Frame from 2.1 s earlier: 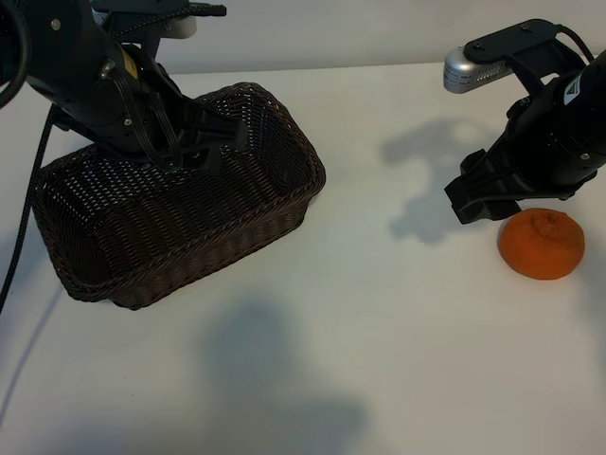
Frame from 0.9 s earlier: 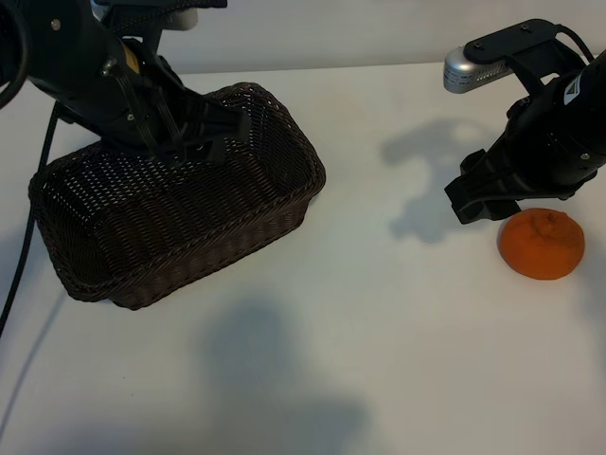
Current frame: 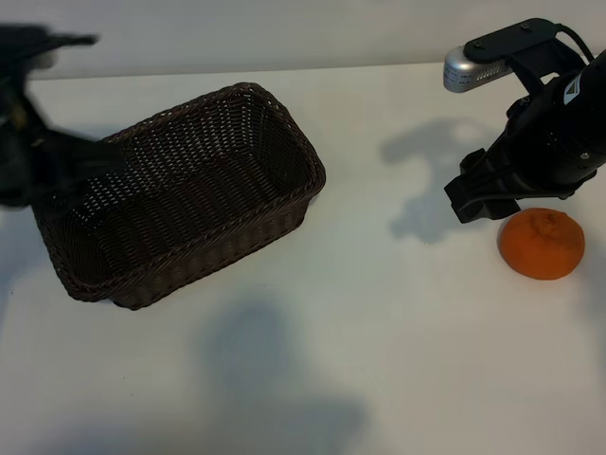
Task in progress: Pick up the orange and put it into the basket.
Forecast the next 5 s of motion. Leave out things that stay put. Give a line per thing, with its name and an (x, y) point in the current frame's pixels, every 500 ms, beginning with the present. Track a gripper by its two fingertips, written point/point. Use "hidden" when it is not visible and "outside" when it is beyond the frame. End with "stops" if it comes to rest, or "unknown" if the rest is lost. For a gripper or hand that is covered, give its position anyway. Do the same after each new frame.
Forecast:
dark brown wicker basket: (179, 193) (179, 193) (179, 193) (179, 193) (185, 191) (190, 189) (200, 190) (215, 159) (254, 145) (307, 148) (335, 173)
robot's left gripper: (18, 195)/(77, 193) outside/(30, 239) (23, 254)/(70, 235) (56, 256)/(98, 237) (69, 260)/(110, 240) (85, 251)/(98, 244) (97, 236)/(108, 230) (92, 202)/(102, 196) (115, 168)/(124, 163) (191, 162)/(201, 159) (237, 186)/(246, 183)

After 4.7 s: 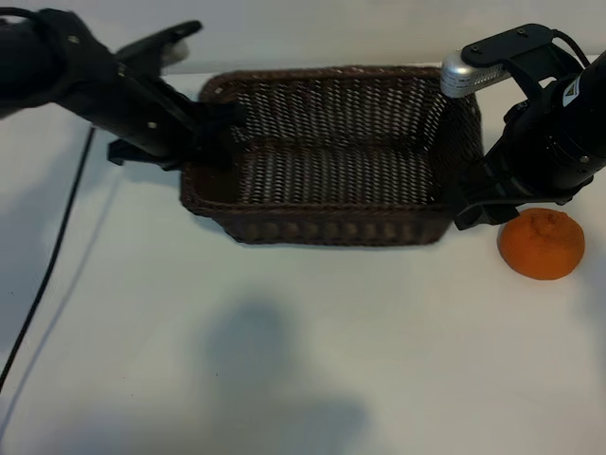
dark brown wicker basket: (332, 155) (336, 183) stops
robot's left gripper: (221, 163)/(230, 160) (234, 187)/(243, 185) (232, 184)/(244, 182) (211, 174)/(258, 164) (163, 133)/(210, 126) (9, 135)/(61, 128) outside outside outside outside outside

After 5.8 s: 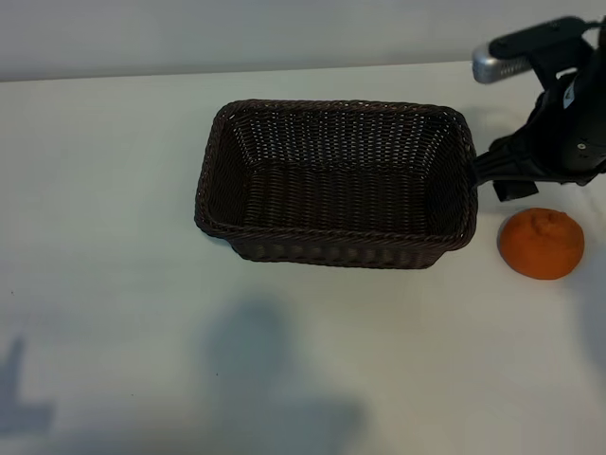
orange: (542, 244) (542, 244) (542, 244) (542, 244) (542, 244) (542, 244) (542, 245) (543, 245) (543, 245) (549, 241) (558, 216)
robot's right gripper: (503, 192)/(553, 177) (513, 210)/(561, 198) (512, 208)/(560, 197) (511, 206)/(559, 195) (512, 184)/(560, 176) (546, 195)/(595, 190) (537, 222)/(584, 216) (522, 227)/(567, 222) (519, 237)/(563, 231) (544, 237)/(551, 236) (560, 206)/(567, 204)

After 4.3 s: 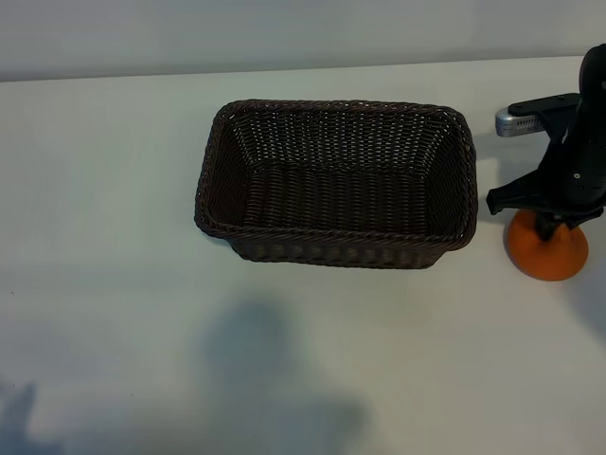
orange: (547, 244) (552, 235) (570, 178) (555, 167) (487, 149) (415, 154) (404, 181) (393, 204) (382, 216) stops
robot's right gripper: (541, 236)/(551, 235) (551, 227)/(557, 225) (573, 164)/(580, 163) (561, 154)/(569, 153) (493, 136)/(500, 135) (417, 131)/(424, 129) (395, 153)/(401, 150) (387, 195)/(393, 192) (370, 208)/(391, 196) (347, 202)/(390, 180) (357, 142)/(399, 118)

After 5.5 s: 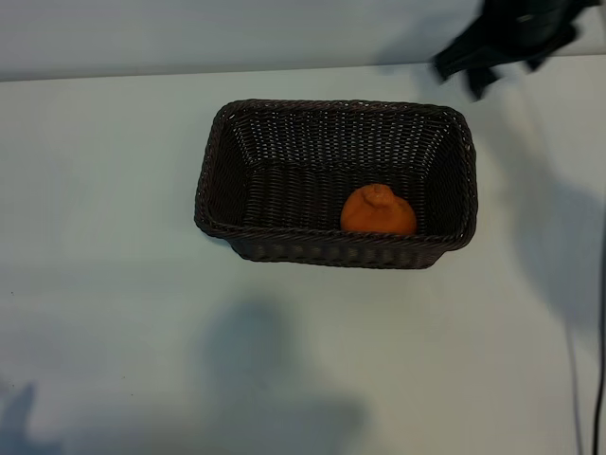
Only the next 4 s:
robot's right gripper: (477, 93)/(524, 70) outside outside outside outside outside outside outside outside

